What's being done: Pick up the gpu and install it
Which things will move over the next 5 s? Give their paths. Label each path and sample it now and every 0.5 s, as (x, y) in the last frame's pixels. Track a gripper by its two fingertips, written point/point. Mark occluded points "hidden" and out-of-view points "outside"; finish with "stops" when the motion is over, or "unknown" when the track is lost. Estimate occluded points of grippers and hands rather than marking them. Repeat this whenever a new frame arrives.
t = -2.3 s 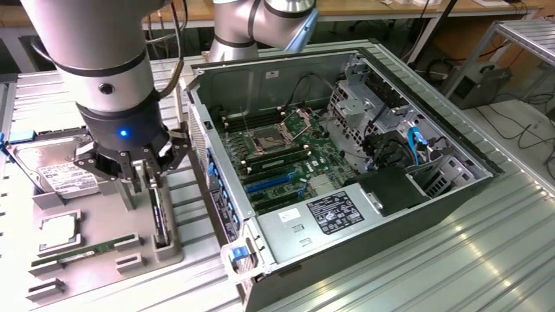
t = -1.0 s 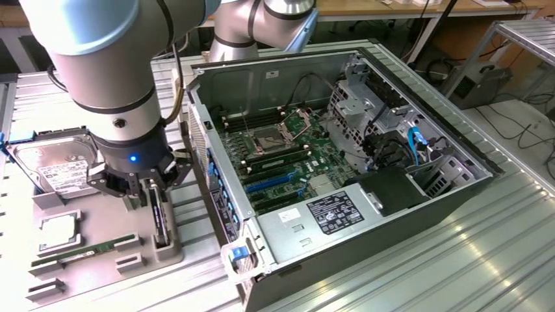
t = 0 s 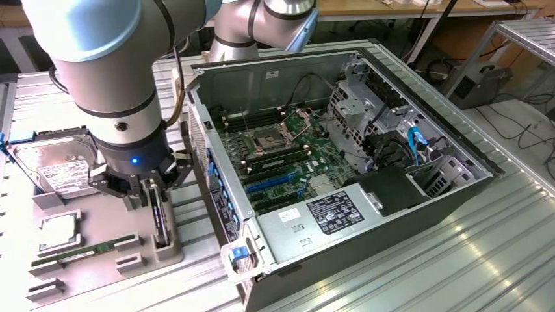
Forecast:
black graphics card: (159, 211) (159, 211) (159, 211) (159, 211) (158, 210) (157, 209) (157, 207) (156, 206) (154, 198) (151, 189) (148, 180)
gripper: (165, 200)/(148, 204) (165, 198)/(148, 202) (165, 199)/(148, 203) (165, 199)/(148, 203) (163, 200)/(151, 203) (162, 200)/(151, 203) (161, 200)/(151, 203) (159, 194)/(149, 197) (157, 187)/(147, 190) (155, 176)/(143, 179) (153, 167)/(141, 170)

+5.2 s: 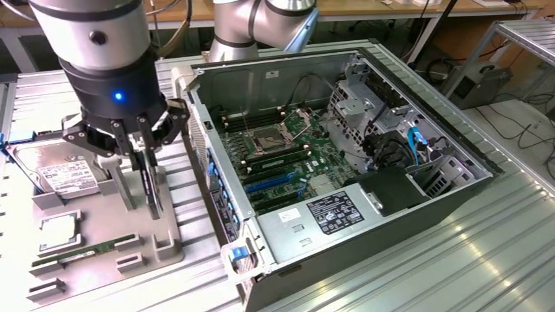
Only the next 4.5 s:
black graphics card: (147, 177) (151, 162) (159, 149) (184, 140) (208, 130) (230, 125) (252, 123) (270, 123) (286, 123) (297, 124)
gripper: (152, 164)/(140, 167) (152, 154)/(140, 157) (165, 135)/(152, 138) (185, 125)/(171, 128) (213, 115)/(200, 118) (233, 111)/(221, 114) (255, 108)/(243, 110) (272, 108)/(262, 110) (287, 110)/(277, 112) (300, 111)/(291, 113)

